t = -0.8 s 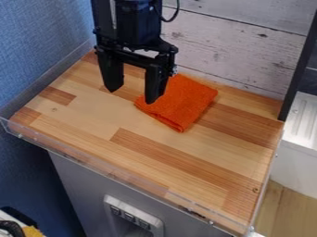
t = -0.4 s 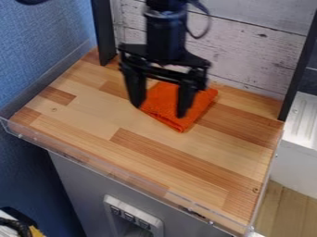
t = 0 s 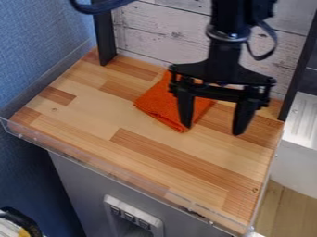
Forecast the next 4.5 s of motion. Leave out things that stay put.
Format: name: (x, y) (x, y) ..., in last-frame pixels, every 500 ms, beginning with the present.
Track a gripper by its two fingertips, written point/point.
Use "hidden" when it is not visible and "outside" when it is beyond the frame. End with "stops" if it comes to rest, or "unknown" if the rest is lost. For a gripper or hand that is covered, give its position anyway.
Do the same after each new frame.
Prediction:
black robot gripper: (187, 128)/(237, 135) (205, 135)/(254, 138) (216, 144)/(264, 144) (216, 149)/(263, 149) (210, 161)/(258, 161) (210, 162)/(258, 161) (210, 162)/(258, 161) (210, 163)/(258, 160) (210, 161)/(258, 160) (211, 158)/(258, 159)

